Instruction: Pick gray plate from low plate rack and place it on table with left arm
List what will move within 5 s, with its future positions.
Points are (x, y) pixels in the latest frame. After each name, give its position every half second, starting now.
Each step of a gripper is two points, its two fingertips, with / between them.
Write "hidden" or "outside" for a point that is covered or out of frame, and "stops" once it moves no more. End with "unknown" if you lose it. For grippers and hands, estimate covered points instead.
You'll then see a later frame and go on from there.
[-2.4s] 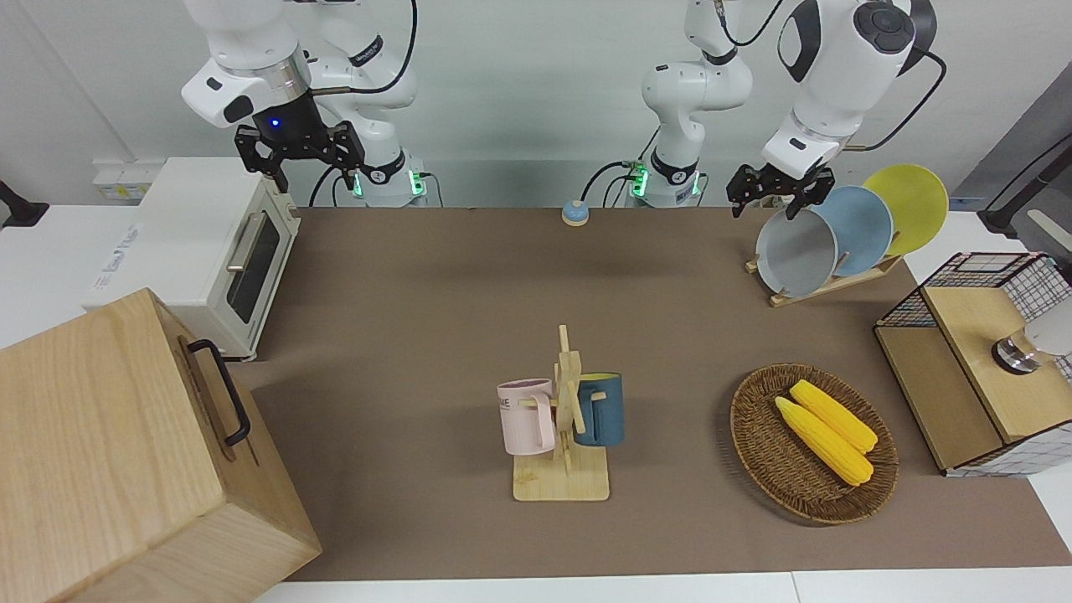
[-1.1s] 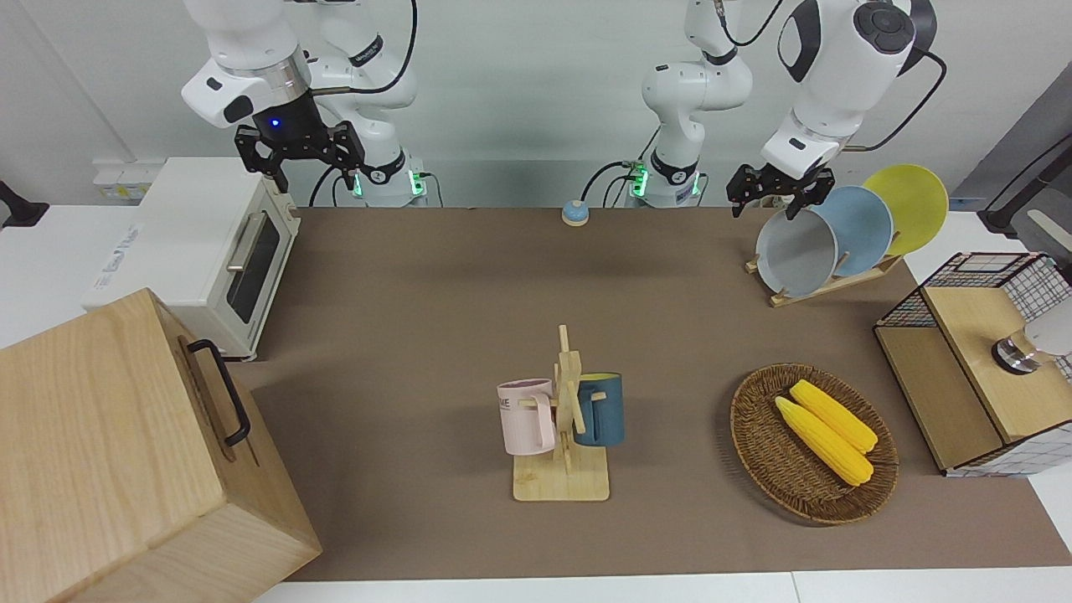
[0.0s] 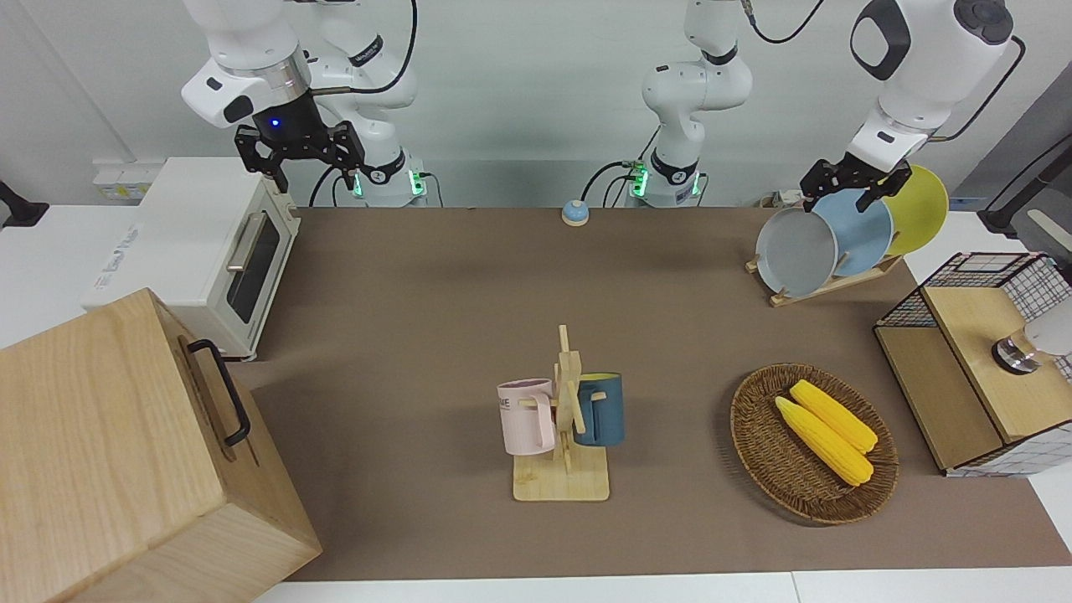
gray plate: (796, 251) (796, 251) (796, 251) (796, 251) (796, 251) (796, 251) (796, 251) (796, 251) (802, 244) (817, 225) (818, 212)
robot's left gripper: (809, 209)/(858, 209) (835, 207)/(885, 204) (824, 224)/(871, 221) (809, 238)/(854, 236) (798, 247)/(842, 245) (796, 249)/(838, 247) (807, 252)/(825, 251) (814, 252)/(819, 251) (815, 251)/(820, 251) (837, 233)/(842, 233) (847, 204)/(853, 204)

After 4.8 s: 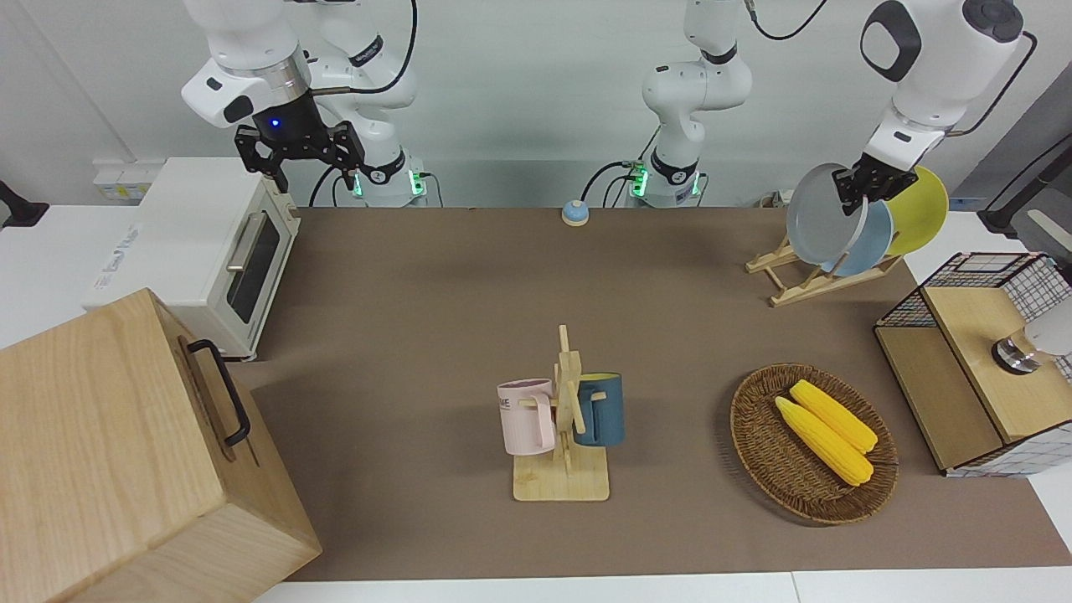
gray plate: (826, 214) (806, 209) (786, 203) (750, 207) (719, 218) (687, 235) (674, 247) (667, 257) (664, 262) (662, 270) (662, 275)
robot's left gripper: (847, 211)/(852, 211) (837, 203)/(843, 203) (807, 202)/(812, 202) (771, 203)/(776, 204) (740, 222)/(744, 223) (707, 240)/(711, 241) (691, 252)/(695, 253) (684, 264)/(688, 265) (684, 268)/(688, 269) (676, 271)/(702, 276) (681, 273)/(716, 279)

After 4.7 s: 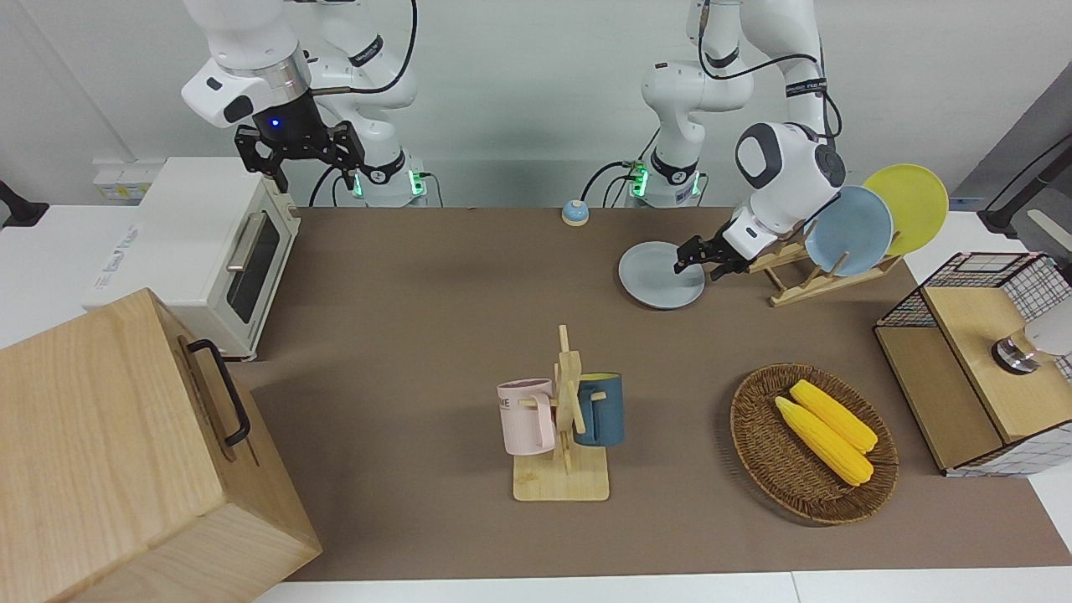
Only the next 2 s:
robot's left gripper: (677, 271)/(711, 277) (693, 275)/(730, 282) (718, 271)/(761, 279) (737, 254)/(785, 263) (760, 229)/(812, 237)

